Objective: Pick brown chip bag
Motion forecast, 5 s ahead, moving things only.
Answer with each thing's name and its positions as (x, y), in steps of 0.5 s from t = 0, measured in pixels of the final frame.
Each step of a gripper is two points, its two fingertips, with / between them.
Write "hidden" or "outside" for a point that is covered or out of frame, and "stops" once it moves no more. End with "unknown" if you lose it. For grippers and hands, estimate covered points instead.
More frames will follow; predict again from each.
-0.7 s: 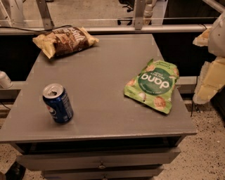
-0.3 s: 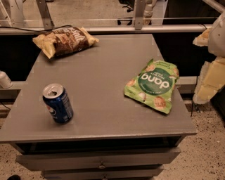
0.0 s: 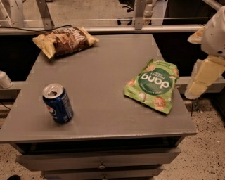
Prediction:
brown chip bag: (65, 42) (65, 42) (65, 42) (65, 42) (65, 42) (65, 42) (65, 42) (65, 42) (64, 41) (64, 39) (68, 38)
robot gripper: (189, 96)/(189, 40) (156, 85)/(158, 37) (129, 74)/(133, 31) (111, 66)/(116, 27) (107, 63)/(112, 25) (95, 56)/(104, 21) (84, 51)/(96, 20) (75, 48)/(88, 22) (74, 42)/(82, 26) (75, 35)/(78, 29) (75, 30)/(77, 27)

